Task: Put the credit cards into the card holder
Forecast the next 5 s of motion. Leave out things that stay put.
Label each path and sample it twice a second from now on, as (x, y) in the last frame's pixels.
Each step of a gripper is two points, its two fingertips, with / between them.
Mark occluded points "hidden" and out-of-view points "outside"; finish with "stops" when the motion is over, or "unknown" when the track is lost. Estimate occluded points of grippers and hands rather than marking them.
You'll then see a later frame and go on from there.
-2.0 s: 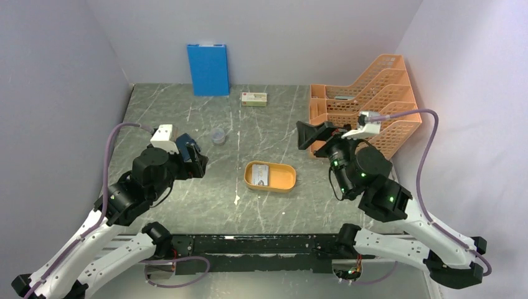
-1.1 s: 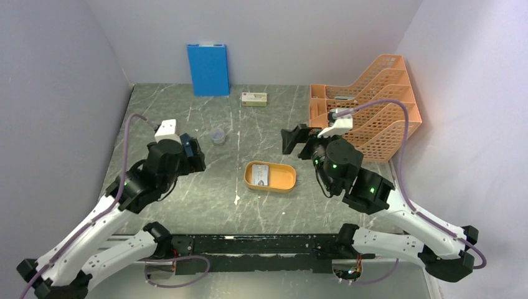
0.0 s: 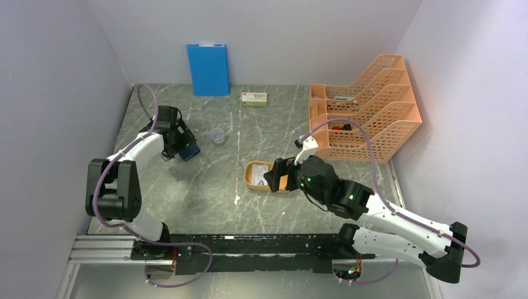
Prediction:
dark blue card holder: (187, 147) (187, 147) (188, 150) (202, 182) (212, 196) (216, 202) stops
orange oval tray: (270, 176) (270, 176) (270, 176) (270, 176) (270, 176) (269, 174) (269, 170) (267, 158) stops
silver credit cards: (260, 174) (260, 174) (260, 174) (260, 174) (260, 174) (259, 172) (258, 169) (257, 158) stops
robot's left gripper: (175, 156)/(193, 144) (174, 150)/(193, 140) (179, 151)/(192, 145) (192, 183)/(204, 178) (198, 200)/(215, 194) (198, 195)/(214, 189) (197, 197)/(213, 190) (197, 200)/(212, 193) (198, 206)/(209, 201) stops
robot's right gripper: (265, 174)/(287, 167) (265, 176)/(287, 169) (264, 176)/(286, 169) (261, 180)/(282, 174) (249, 200)/(263, 194) (259, 204)/(266, 202) (263, 184)/(268, 185) (259, 174)/(267, 174) (227, 201)/(236, 197) (213, 207)/(223, 202) (215, 204)/(225, 198)

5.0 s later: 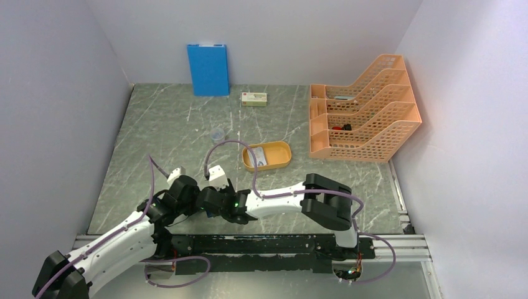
dark blue card holder: (216, 202) (216, 202) (216, 202) (217, 202) (217, 201) (220, 198) (224, 196) (225, 195) (224, 196) (224, 196) (229, 197)
robot's left gripper: (203, 205)/(209, 201) (204, 205)/(209, 202) (204, 204)/(209, 202) (204, 205)/(208, 202) (205, 204)/(208, 202) (209, 200)/(211, 198) (213, 197)/(215, 196) stops
robot's right gripper: (214, 204)/(226, 198) (216, 202)/(230, 195) (210, 199)/(224, 193) (214, 200)/(224, 195) (216, 198)/(224, 194) (221, 195)/(228, 193) (233, 193)/(233, 192) (238, 190)/(248, 189) (230, 192)/(243, 191) (223, 192)/(240, 188) (236, 190)/(244, 189)

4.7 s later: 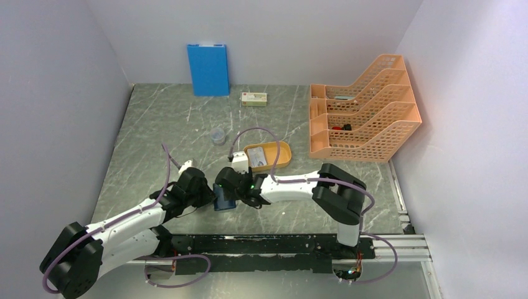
dark blue card holder: (224, 196) (232, 199) (240, 202) (246, 204) (245, 204) stops
robot's left gripper: (214, 197)/(215, 196) (214, 197)/(215, 197) (216, 202)/(217, 201) (218, 207)/(233, 204) (231, 205)/(247, 205) (235, 203)/(247, 203) (233, 204)/(237, 204) (222, 193)/(239, 193) (234, 194)/(250, 196) stops
robot's right gripper: (227, 191)/(242, 188) (242, 191)/(245, 191) (250, 193)/(250, 193) (259, 198)/(259, 198) (256, 199)/(256, 199) (254, 198)/(254, 198) (257, 196)/(257, 196) stops

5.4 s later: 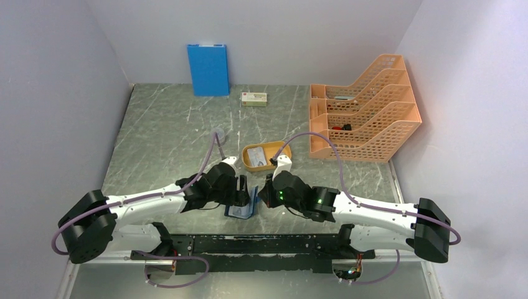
robot's left gripper: (235, 198)/(250, 200) (241, 195)/(246, 196) (223, 189)/(237, 191) (236, 191)/(252, 197) (239, 196)/(254, 203) (238, 194)/(253, 201) stops
robot's right gripper: (260, 193)/(260, 193) (262, 194)/(262, 194) (263, 194)/(264, 194) (264, 194)/(264, 194) (264, 194)/(264, 194) (264, 193)/(264, 193) (267, 193)/(267, 193) (277, 199)/(282, 199) (268, 194)/(274, 193) (252, 205)/(254, 205) (262, 206)/(263, 206)

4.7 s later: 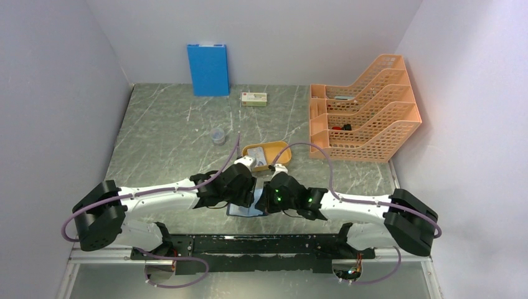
robot's left gripper: (242, 196)/(253, 200) (239, 196)/(251, 200) (253, 197)/(257, 199) (251, 197)/(258, 200) (246, 194)/(259, 198) (241, 190)/(253, 193) (241, 190)/(248, 191) (243, 191)/(246, 191) (244, 192)/(244, 192) (247, 192)/(248, 193) (249, 193)/(251, 194)
robot's right gripper: (255, 206)/(257, 206) (262, 204)/(263, 204) (264, 202)/(265, 203) (265, 201)/(266, 201) (259, 199)/(264, 199) (253, 200)/(258, 200) (252, 201)/(257, 200) (249, 202)/(256, 200) (251, 201)/(260, 200) (247, 203)/(257, 202) (245, 203)/(256, 202)

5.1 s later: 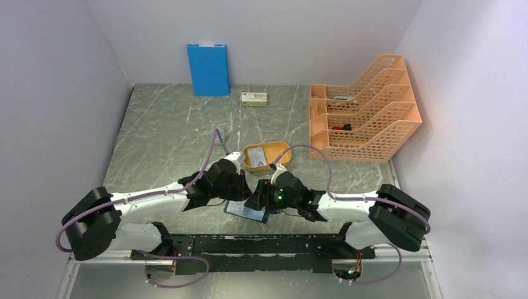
dark blue card holder: (249, 206) (248, 204) (246, 203) (246, 203) (246, 203) (246, 202) (246, 202) (245, 201) (245, 199) stops
robot's left gripper: (249, 193)/(251, 194) (249, 193)/(251, 194) (244, 194)/(252, 195) (233, 190)/(244, 191) (229, 192)/(241, 193) (224, 191)/(236, 191) (219, 189)/(231, 189) (218, 190)/(230, 190) (214, 193)/(226, 193) stops
robot's right gripper: (245, 204)/(256, 203) (249, 203)/(253, 203) (250, 204)/(253, 204) (248, 202)/(251, 202) (245, 200)/(248, 200) (239, 198)/(243, 198) (230, 195)/(239, 195) (241, 197)/(251, 195) (243, 225)/(251, 222) (252, 209)/(261, 208) (260, 158)/(274, 159)

